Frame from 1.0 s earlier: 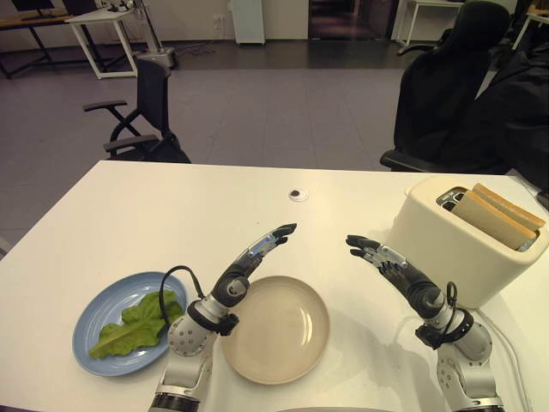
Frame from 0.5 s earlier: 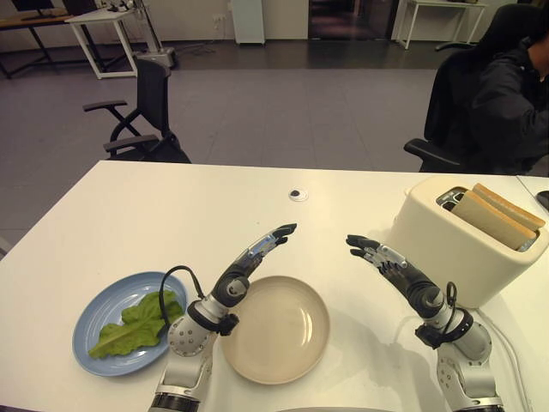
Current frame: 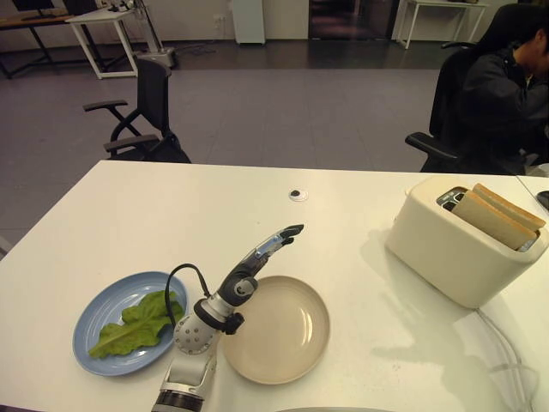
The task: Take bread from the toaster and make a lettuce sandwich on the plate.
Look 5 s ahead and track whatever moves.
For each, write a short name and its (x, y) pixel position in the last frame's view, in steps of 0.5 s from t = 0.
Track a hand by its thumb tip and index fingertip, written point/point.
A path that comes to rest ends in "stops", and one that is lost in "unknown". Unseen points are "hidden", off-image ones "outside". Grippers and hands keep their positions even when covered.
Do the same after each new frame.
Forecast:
white bread slice: (492, 223) (494, 221) (478, 204) (337, 278) (282, 325) (275, 325) stops
green lettuce leaf: (138, 324) (138, 324) (138, 324) (138, 324) (139, 323) (143, 314) (145, 294) (249, 310) (277, 314) stops
left robot hand: (249, 286)/(304, 226) (252, 283)/(305, 224) (220, 282)/(261, 222) (133, 297)/(144, 245) (132, 333)/(124, 300) (118, 331)/(116, 306) (111, 303)/(112, 283) (218, 304)/(223, 288) (251, 310)/(260, 273) (245, 308)/(262, 259) (235, 303)/(261, 247)
right robot hand: outside (529, 227)/(526, 207) outside (378, 256)/(349, 242) (297, 291)/(278, 283) (294, 265)/(276, 260) (331, 232)/(306, 229) (352, 230)/(323, 229) (358, 236)/(324, 211) (412, 228)/(393, 192) (479, 216)/(479, 175)

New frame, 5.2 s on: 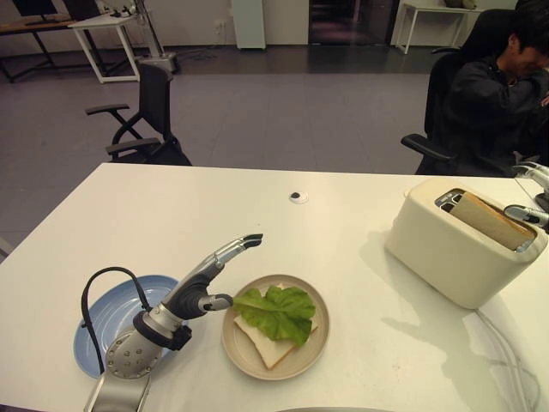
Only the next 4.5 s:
white bread slice: (275, 325) (275, 325) (275, 325) (275, 325) (274, 329) (278, 325) (284, 318) (290, 313) (309, 282) (314, 233)
white bread slice: (484, 230) (486, 227) (498, 210) (379, 240) (287, 306) (281, 316) (287, 306) (294, 302) (312, 272) (316, 224)
green lettuce leaf: (278, 313) (278, 313) (278, 313) (278, 313) (277, 316) (280, 312) (286, 305) (292, 301) (311, 272) (314, 227)
beige plate: (275, 326) (275, 326) (275, 326) (275, 326) (274, 329) (277, 325) (284, 318) (289, 313) (308, 282) (314, 232)
left robot hand: (232, 301)/(261, 242) (233, 304)/(262, 246) (234, 303)/(261, 246) (208, 330)/(237, 238) (231, 385)/(265, 291) (256, 405)/(289, 330) (243, 390)/(267, 337) (211, 364)/(217, 351) (265, 340)/(267, 335) (301, 302)/(305, 284)
right robot hand: (505, 211)/(513, 168) (486, 234)/(500, 205) (513, 211)/(523, 191) (395, 224)/(388, 203) (290, 281)/(274, 266) (272, 268)/(258, 248) (298, 264)/(288, 242) (379, 326)/(372, 319) (351, 350)/(346, 346) (338, 306)/(319, 272)

